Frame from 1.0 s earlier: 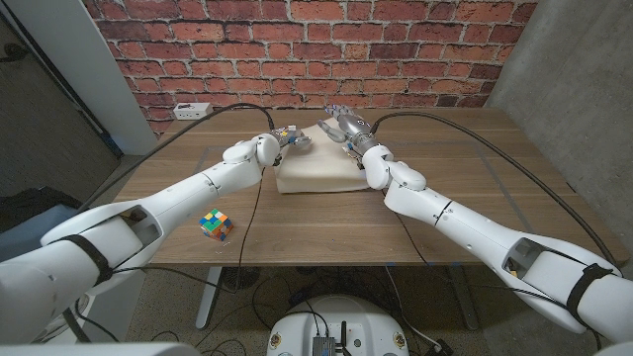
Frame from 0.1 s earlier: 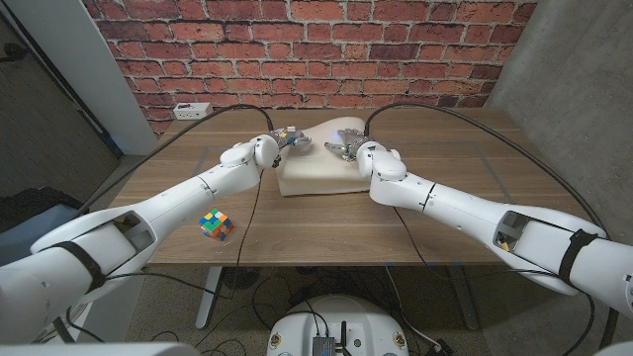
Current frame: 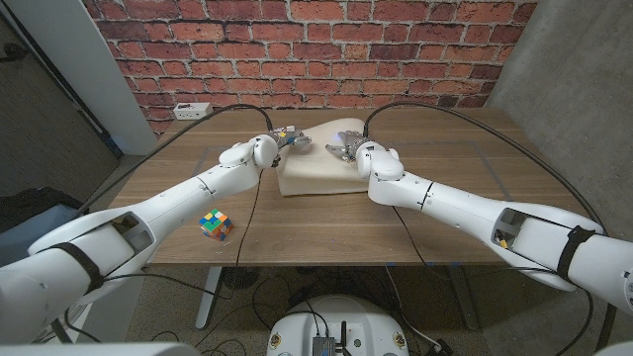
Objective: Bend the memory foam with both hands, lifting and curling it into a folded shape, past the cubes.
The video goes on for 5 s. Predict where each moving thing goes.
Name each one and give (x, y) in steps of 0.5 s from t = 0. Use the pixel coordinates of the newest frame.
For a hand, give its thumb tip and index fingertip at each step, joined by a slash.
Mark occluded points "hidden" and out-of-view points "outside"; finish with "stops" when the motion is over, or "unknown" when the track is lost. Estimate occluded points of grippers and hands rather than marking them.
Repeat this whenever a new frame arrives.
cream memory foam sheet: (326, 159) (325, 160) (325, 161) (325, 162) (323, 162) (324, 158) (327, 154) (330, 149) (335, 146) (342, 143) (347, 141)
left robot hand: (311, 139)/(302, 136) (309, 132)/(298, 129) (310, 120)/(302, 111) (308, 110)/(302, 96) (297, 101)/(292, 87) (284, 95)/(280, 81) (279, 94)/(275, 79) (275, 92)/(270, 78) (273, 92)/(268, 77) (270, 92)/(265, 76) (267, 93)/(263, 76)
right robot hand: (326, 146)/(339, 133) (327, 153)/(340, 138) (327, 155)/(340, 140) (327, 156)/(338, 141) (325, 154)/(336, 138) (325, 143)/(336, 127) (329, 127)/(339, 115) (333, 112)/(342, 102) (353, 105)/(355, 89) (380, 102)/(375, 80) (398, 101)/(391, 79)

